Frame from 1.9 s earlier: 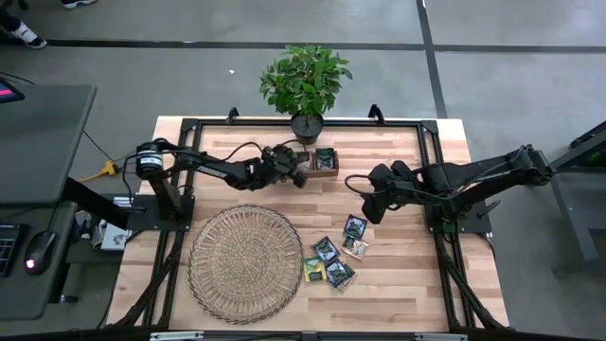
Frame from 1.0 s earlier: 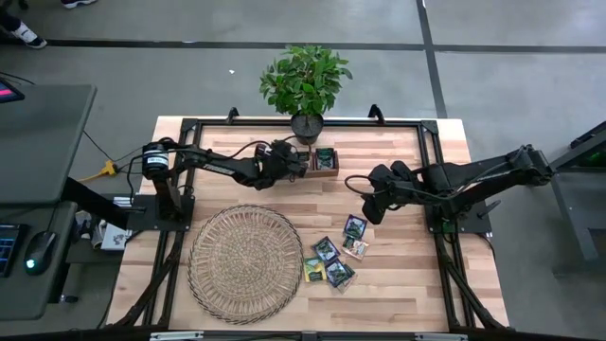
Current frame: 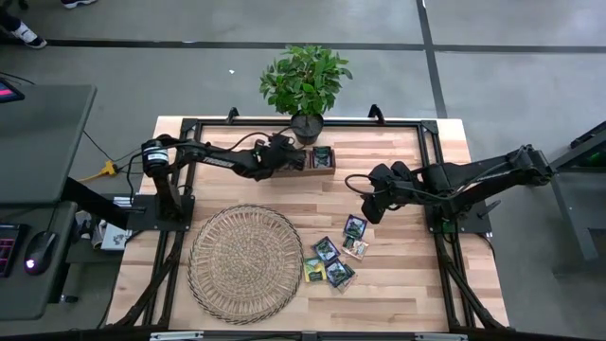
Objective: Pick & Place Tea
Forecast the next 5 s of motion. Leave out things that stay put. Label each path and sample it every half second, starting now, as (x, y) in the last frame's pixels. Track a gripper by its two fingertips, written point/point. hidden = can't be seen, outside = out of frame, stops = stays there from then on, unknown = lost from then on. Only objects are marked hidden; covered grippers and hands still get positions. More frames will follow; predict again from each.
robot's left gripper: (289, 146)/(289, 146) (290, 141)/(290, 141) (283, 139)/(283, 139) (276, 146)/(276, 146) (277, 140)/(277, 140) (279, 154)/(279, 154) (282, 178)/(282, 178) (279, 169)/(279, 169) (280, 156)/(280, 156) (288, 169)/(288, 169) (301, 214)/(301, 214)
robot's right gripper: (362, 197)/(371, 185) (362, 197)/(371, 185) (362, 195)/(371, 184) (362, 196)/(371, 184) (362, 196)/(371, 184) (362, 195)/(371, 183) (362, 193)/(371, 182) (364, 195)/(373, 183) (364, 195)/(374, 184) (365, 201)/(374, 189) (367, 232)/(373, 221)

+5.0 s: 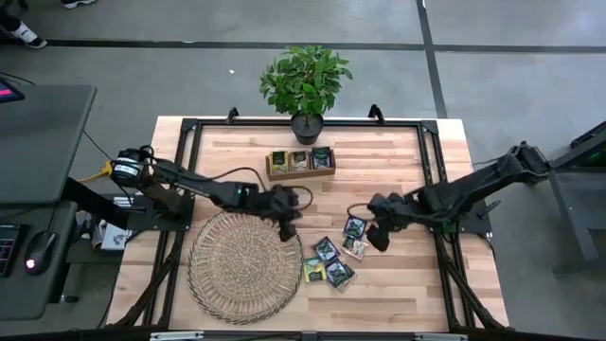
robot's left gripper: (301, 214)/(301, 214) (312, 222)/(312, 222) (331, 229)/(331, 229) (337, 234)/(337, 234) (341, 244)/(341, 244) stops
robot's right gripper: (367, 232)/(373, 221) (366, 249)/(371, 237) (364, 257)/(367, 244) (366, 253)/(366, 251) (367, 249)/(367, 248) (365, 245)/(365, 245) (368, 254)/(368, 254) (361, 259)/(361, 259) (360, 257)/(360, 257) (362, 253)/(362, 253) (359, 249)/(359, 249)

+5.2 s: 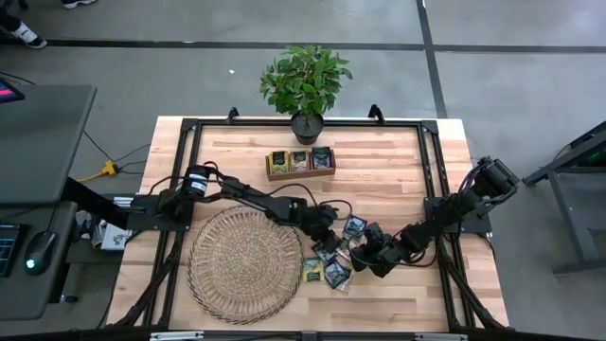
beige tea packet: (347, 249) (347, 249) (347, 249) (347, 248) (347, 243) (344, 227) (324, 203) (307, 178) (301, 166) stops
dark blue tea packet: (325, 250) (325, 250) (325, 250) (325, 250) (323, 248) (317, 239) stops
robot's left gripper: (335, 240)/(338, 242) (335, 250)/(340, 252) (337, 248)/(343, 251) (339, 248)/(339, 248) (338, 249)/(338, 249) (332, 229)/(332, 229) (319, 196)/(319, 196) (299, 176)/(299, 176) (288, 162)/(288, 162) stops
robot's right gripper: (359, 249)/(359, 249) (358, 249)/(358, 249) (357, 247)/(357, 247) (357, 247)/(357, 247) (357, 235)/(357, 235) (363, 226)/(363, 226) stops

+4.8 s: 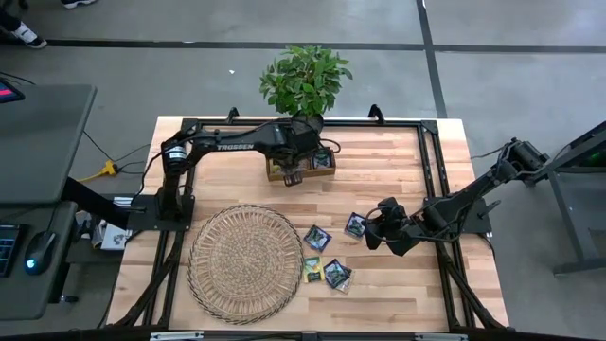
robot's left gripper: (291, 160)/(291, 160) (290, 160)/(291, 161) (286, 150)/(289, 161) (293, 178)/(294, 182) (312, 215)/(312, 215) (336, 238)/(336, 238) (344, 216)/(344, 216) (351, 214)/(351, 214) (355, 219)/(355, 219) stops
robot's right gripper: (363, 223)/(363, 223) (362, 223)/(362, 223) (362, 224)/(362, 224) (361, 225)/(361, 225) (366, 226)/(366, 226) (374, 224)/(374, 224) (370, 231)/(370, 231) (364, 236)/(364, 236) stops

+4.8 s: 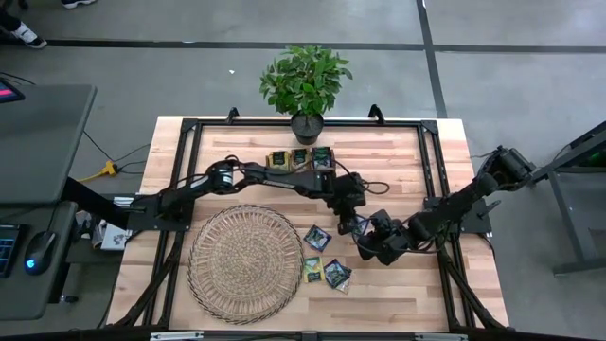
dark blue tea packet: (358, 225) (356, 224) (354, 224) (352, 226) (351, 228) hidden hidden hidden hidden (356, 241) (353, 249)
robot's left gripper: (358, 221)/(358, 221) (353, 216)/(353, 216) (346, 219)/(346, 219) (345, 222)/(345, 222) (345, 224)/(345, 224) (349, 240)/(349, 240) (350, 240)/(350, 240) (353, 231)/(353, 231) (353, 229)/(353, 229) (344, 236)/(344, 236) (341, 251)/(341, 251)
robot's right gripper: (364, 239)/(364, 239) (362, 236)/(362, 236) (363, 223)/(363, 223) (363, 226)/(363, 226) (364, 228)/(364, 228) (362, 225)/(362, 225) (361, 227)/(361, 227) (361, 242)/(361, 242) (361, 249)/(361, 249) (367, 247)/(367, 247) (368, 244)/(368, 244)

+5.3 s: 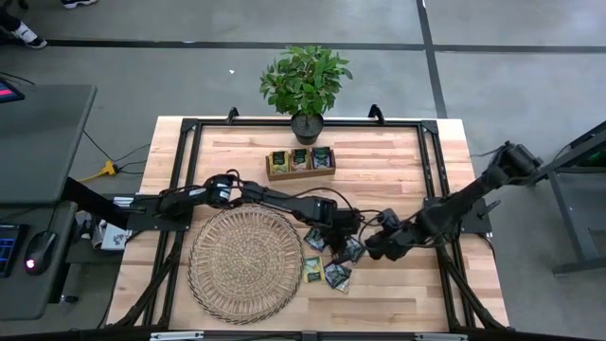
dark blue tea packet: (352, 249) (361, 244) (360, 241) (359, 238) (360, 236) (360, 234) (361, 233) (360, 233) (359, 232) stops
robot's left gripper: (342, 251)/(342, 251) (359, 239)/(359, 239) (361, 239)/(361, 239) (355, 229)/(355, 229) (353, 226)/(353, 226) (352, 225)/(352, 225) (352, 228)/(352, 228) (352, 229)/(352, 229) (352, 229)/(352, 229) (350, 221)/(350, 221) (337, 203)/(337, 204)
robot's right gripper: (374, 242)/(374, 242) (378, 245)/(378, 245) (382, 250)/(385, 249) (374, 257)/(382, 256) (368, 246)/(377, 245) (364, 236)/(373, 235) (361, 233)/(368, 231) (362, 235)/(368, 234) (366, 234)/(366, 234) (367, 235)/(367, 235) (368, 230)/(368, 230)

